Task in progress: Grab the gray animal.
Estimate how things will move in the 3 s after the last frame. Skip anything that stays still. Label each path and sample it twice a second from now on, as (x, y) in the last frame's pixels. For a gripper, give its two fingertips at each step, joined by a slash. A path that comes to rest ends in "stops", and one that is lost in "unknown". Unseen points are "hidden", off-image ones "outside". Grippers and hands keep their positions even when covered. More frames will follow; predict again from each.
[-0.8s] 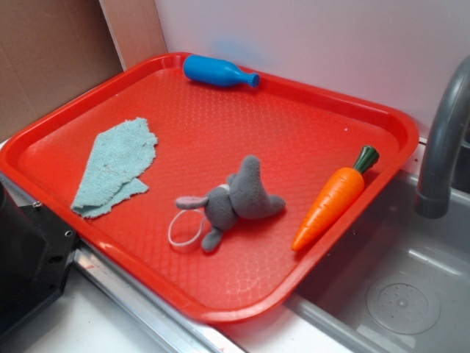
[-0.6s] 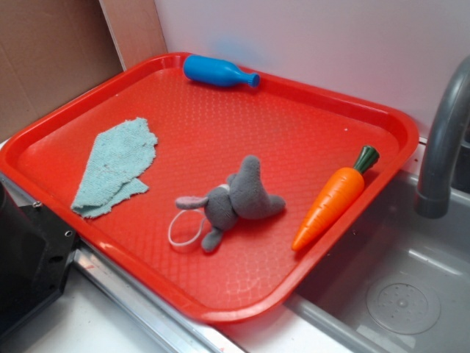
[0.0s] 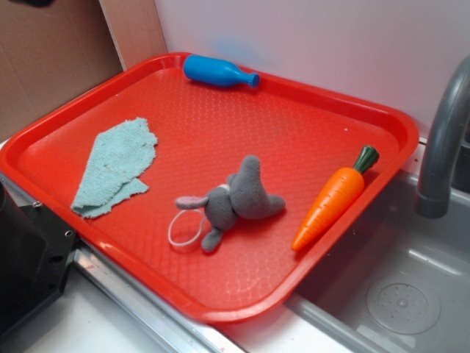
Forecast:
gray plush animal: (236, 200) (236, 200) (236, 200) (247, 201) (238, 182) (186, 119) (145, 43)
robot's right gripper: outside (38, 33)/(86, 48) (133, 119)/(182, 146) (214, 174)/(256, 209) (242, 189)/(272, 218) (180, 128)/(211, 139) (100, 23)/(137, 17)

